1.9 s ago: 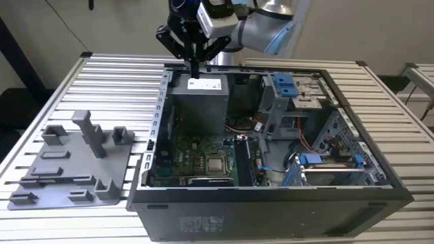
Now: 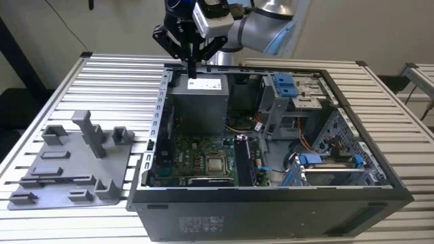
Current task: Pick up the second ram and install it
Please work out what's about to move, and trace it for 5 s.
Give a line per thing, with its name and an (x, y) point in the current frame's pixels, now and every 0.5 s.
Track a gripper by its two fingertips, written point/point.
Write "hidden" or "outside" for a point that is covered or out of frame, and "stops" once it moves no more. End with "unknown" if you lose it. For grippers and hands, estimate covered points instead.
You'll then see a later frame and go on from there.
gripper: (191, 75)/(191, 75) (183, 75)/(183, 75) (175, 75)/(175, 75) (170, 75)/(169, 75) (164, 75)/(163, 75) (155, 75)/(154, 75) (146, 75)/(146, 75) (138, 75)/(137, 75) (128, 74)/(127, 74) (118, 74)/(118, 74) (108, 74)/(108, 74)

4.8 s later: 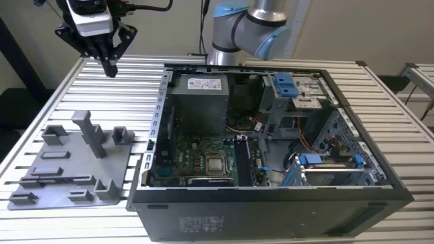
gripper: (112, 74)/(112, 74) (102, 74)/(101, 74) (93, 74)/(93, 74) (84, 75)/(84, 75) (75, 75)/(74, 75) (67, 75)/(67, 75) (62, 76)/(61, 76) (56, 76)/(56, 76) (53, 76)/(53, 76) (48, 76)/(48, 76) (44, 76)/(43, 76)

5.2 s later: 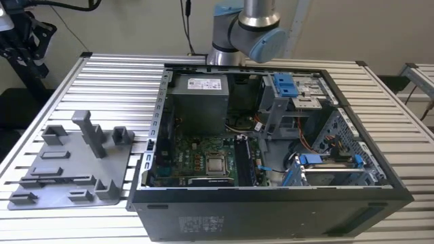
gripper: (43, 76)/(42, 76) (41, 77)/(41, 78) (37, 83)/(37, 83) (31, 92)/(31, 92) (25, 101)/(25, 101) (19, 109)/(19, 109) (12, 116)/(12, 116) stops

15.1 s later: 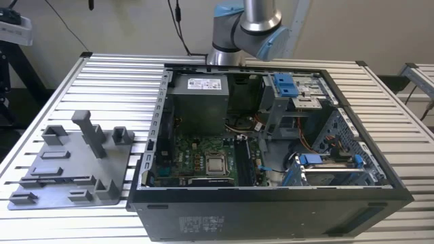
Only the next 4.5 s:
gripper: (9, 124)/(9, 124) (10, 125)/(10, 125) (10, 125)/(10, 125) (10, 125)/(10, 125) (12, 121)/(7, 129) (14, 117)/(4, 133) (14, 116)/(4, 133) (15, 116)/(5, 134) (18, 119)/(7, 137) (20, 121)/(9, 139)

